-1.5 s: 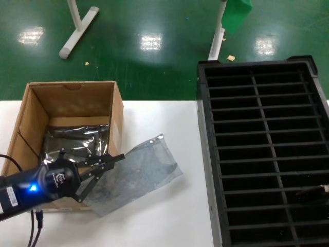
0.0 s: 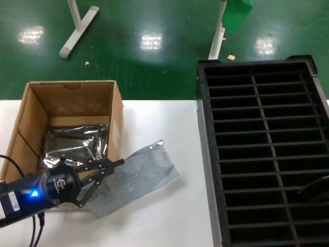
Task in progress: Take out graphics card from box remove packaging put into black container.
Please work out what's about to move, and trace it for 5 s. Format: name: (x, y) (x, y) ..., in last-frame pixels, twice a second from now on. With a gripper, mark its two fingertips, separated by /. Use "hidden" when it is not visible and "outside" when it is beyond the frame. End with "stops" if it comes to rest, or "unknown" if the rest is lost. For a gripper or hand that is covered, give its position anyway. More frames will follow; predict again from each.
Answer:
empty translucent anti-static bag: (131, 180) (131, 180) (131, 179) (133, 178) (148, 179) (170, 188) (163, 196) stops
graphics card with metal bracket: (317, 192) (313, 195) (311, 196) stops
robot's left gripper: (117, 161)/(119, 164) (118, 161)/(119, 164) (118, 162)/(120, 165) (122, 161)/(123, 164) (142, 165)/(143, 169) (166, 182)/(167, 187) (161, 171)/(164, 184) (156, 138)/(169, 167) (157, 141)/(180, 184) (148, 144)/(179, 185) (128, 142)/(166, 173)
robot's right gripper: outside outside outside (321, 173)/(326, 132) (324, 182)/outside (325, 184)/outside (325, 184)/outside (315, 183)/(321, 123) (267, 170)/(282, 113) (238, 149)/(266, 97) (237, 129)/(279, 88)

